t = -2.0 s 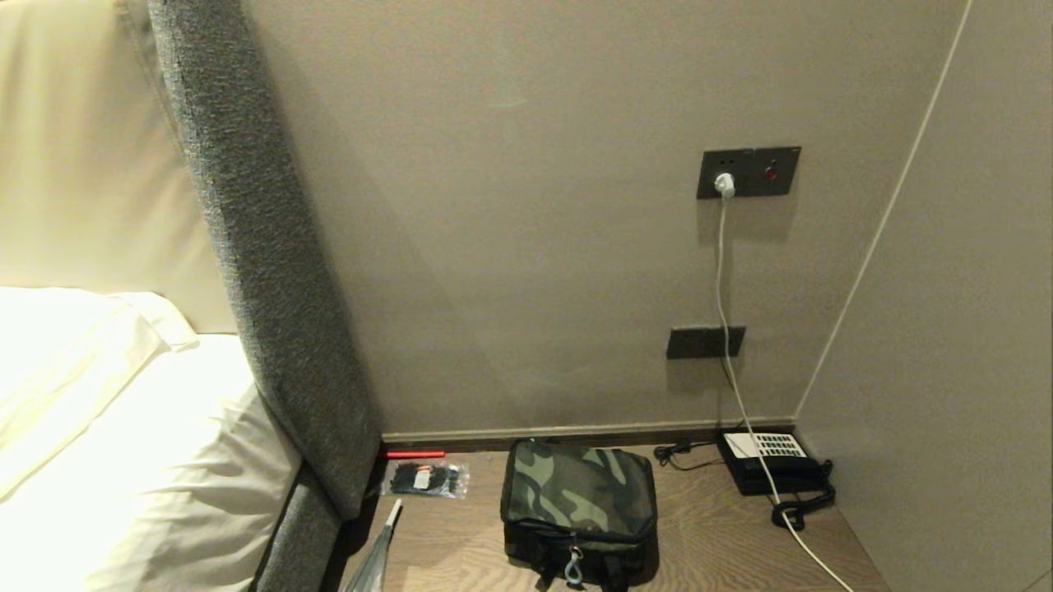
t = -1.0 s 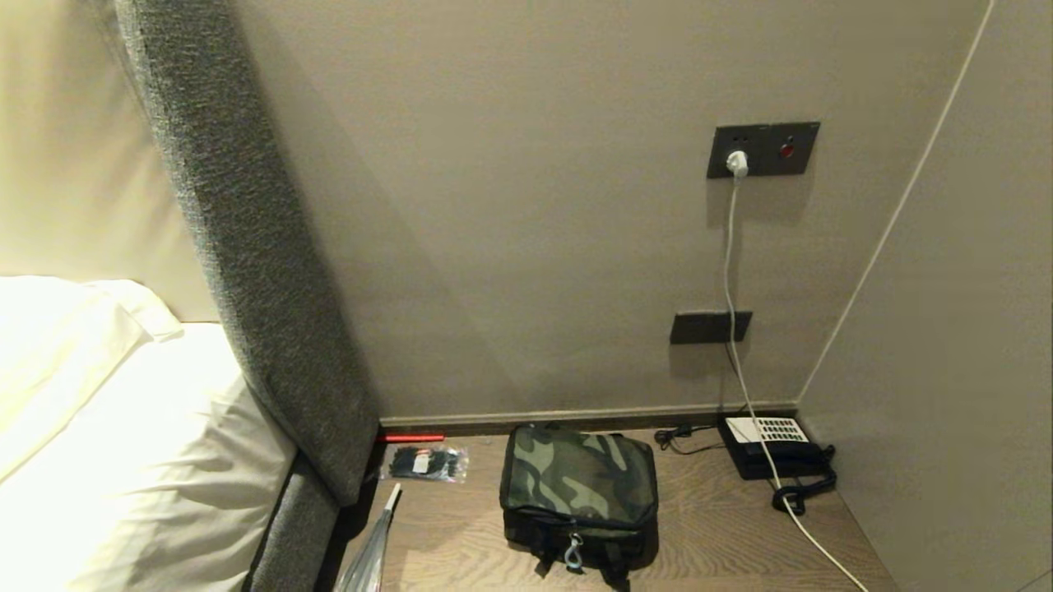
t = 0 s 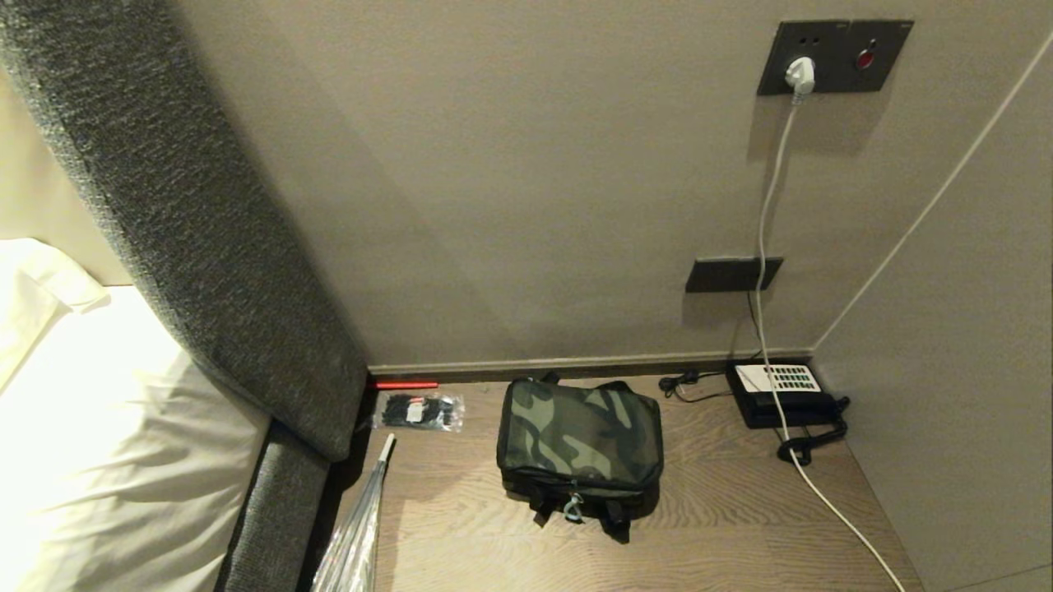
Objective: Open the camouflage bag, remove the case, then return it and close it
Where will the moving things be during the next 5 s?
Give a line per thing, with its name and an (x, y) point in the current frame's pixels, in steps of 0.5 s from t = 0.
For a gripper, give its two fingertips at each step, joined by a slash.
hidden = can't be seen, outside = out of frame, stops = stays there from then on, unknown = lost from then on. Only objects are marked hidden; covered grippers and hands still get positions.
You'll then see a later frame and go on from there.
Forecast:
camouflage bag: (579, 447) (581, 425) (583, 403) (586, 381) (589, 359) (592, 345) stops
robot's right gripper: outside outside outside outside outside outside outside outside outside (823, 418)/(824, 418) (647, 395)/(648, 395)

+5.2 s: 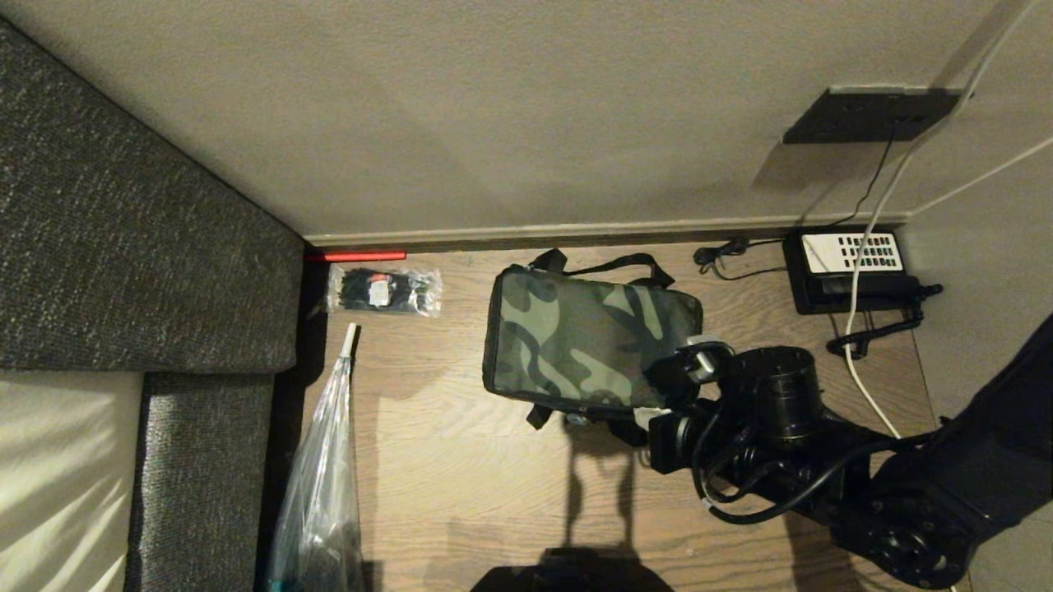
robot's right gripper: (630, 400)/(631, 400) (592, 429)/(614, 421) (563, 438)/(611, 423) (556, 419)/(614, 410) (546, 421)/(606, 411) (539, 412)/(600, 403) (555, 411)/(584, 406) (571, 411)/(573, 411) (587, 416)/(589, 416) (605, 414)/(607, 414) (629, 417)/(630, 417)

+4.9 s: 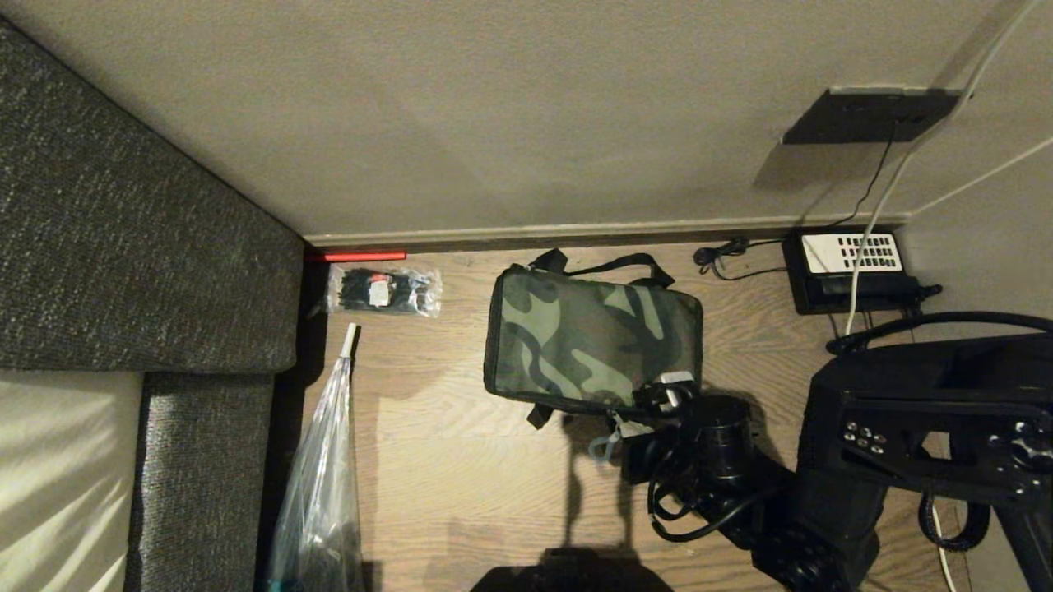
robot's right gripper: (621, 417)/(622, 417) (653, 418)/(655, 417) (677, 415)/(678, 415) (698, 415)/(699, 415) (708, 411)/(710, 410) (688, 421)/(696, 419) (651, 441)/(689, 422) (641, 446)/(684, 412) (641, 438)/(687, 404) (655, 419)/(669, 408) (665, 411)/(666, 410)

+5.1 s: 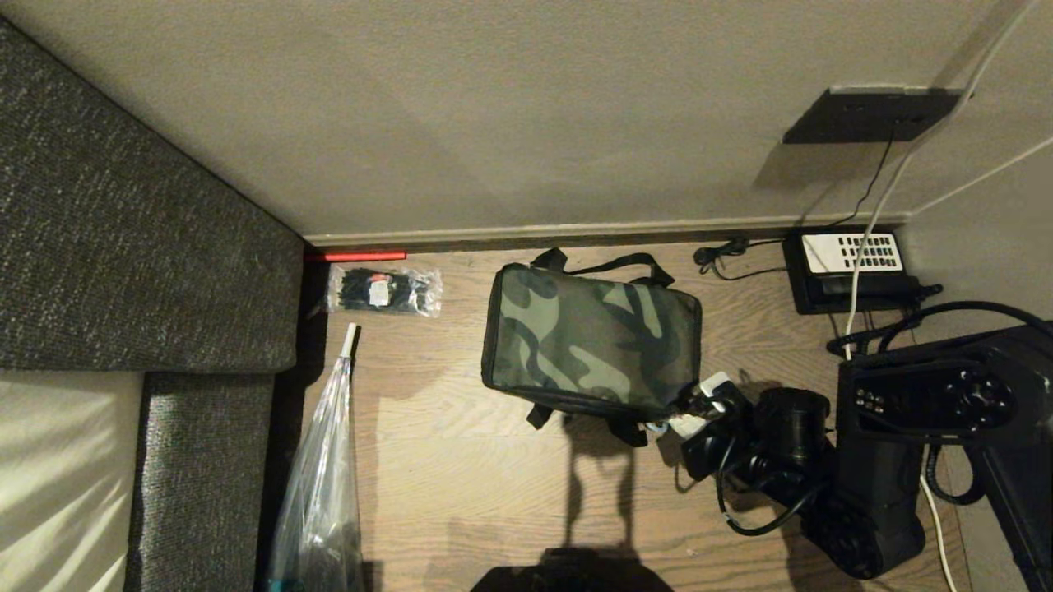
robot's right gripper: (667, 409)/(669, 408) (694, 409)/(695, 408) (704, 404)/(706, 403) (711, 394)/(713, 393) (712, 385)/(714, 384) (717, 370)/(719, 369) (712, 358)/(714, 357) (710, 340)/(712, 339) (710, 318)/(712, 318) (707, 301)/(709, 301) (705, 286)/(706, 286)

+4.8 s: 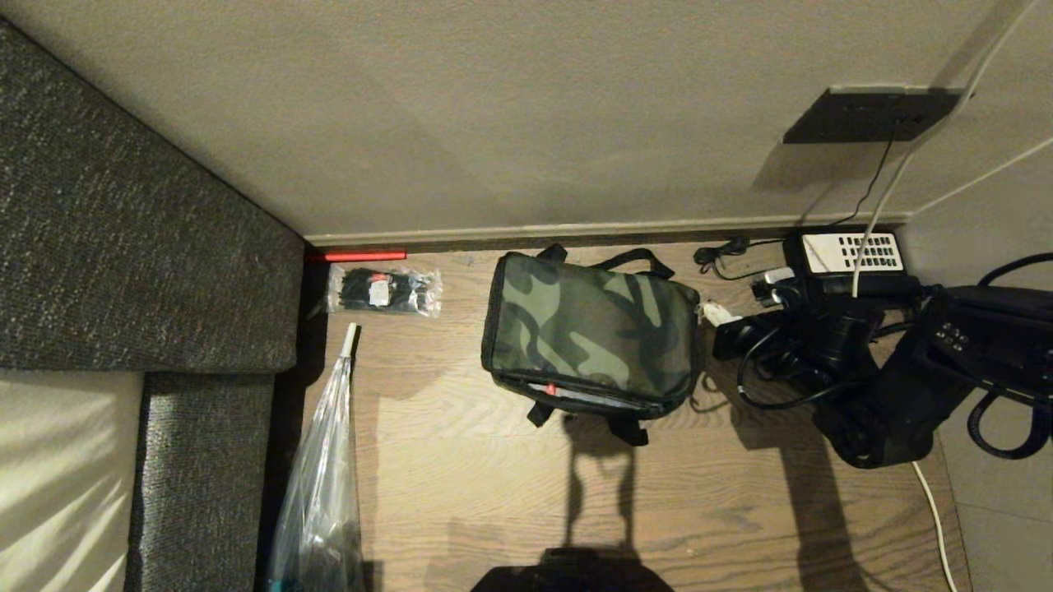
robot's right gripper: (704, 292)/(706, 292) (709, 288)/(710, 287) (713, 288)/(715, 287) (712, 276)/(714, 275) (712, 273)/(714, 272) (698, 309)/(731, 301) (681, 343)/(723, 343) (654, 353)/(700, 362) (639, 343)/(686, 353) (636, 314)/(677, 340) (649, 267)/(683, 306)

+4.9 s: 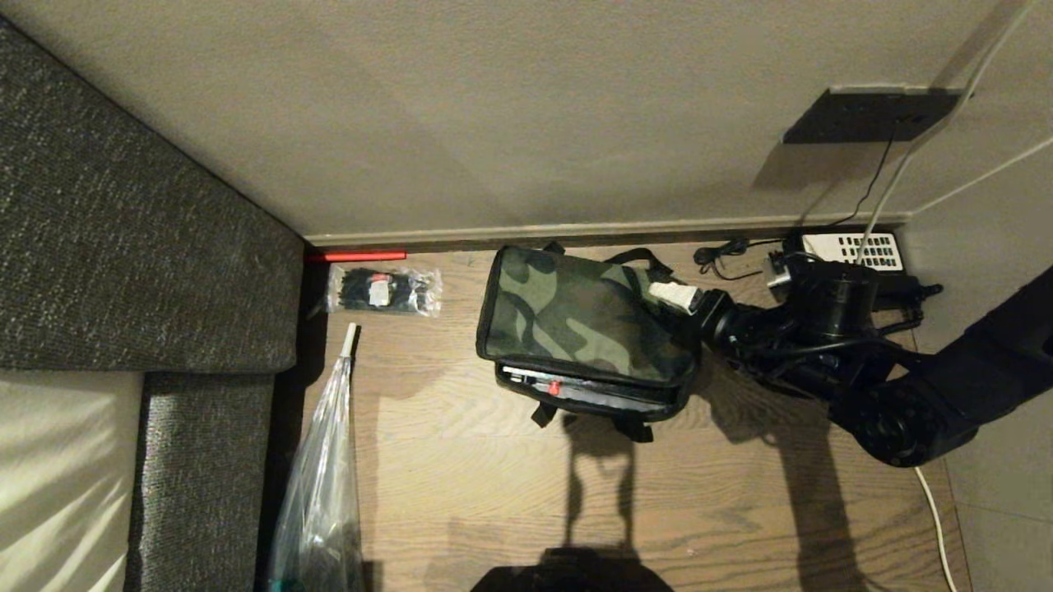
camouflage bag: (589, 334) (593, 327) (597, 319) (600, 314) (593, 332) stops
robot's right gripper: (646, 275)/(680, 312) (677, 221)/(705, 265) (714, 177)/(740, 222) (716, 220)/(750, 257) (744, 279)/(784, 315) (716, 361)/(773, 370) (648, 370)/(701, 373) (634, 371)/(688, 361) (642, 369)/(696, 358) (644, 361)/(699, 352) (618, 359)/(672, 361)

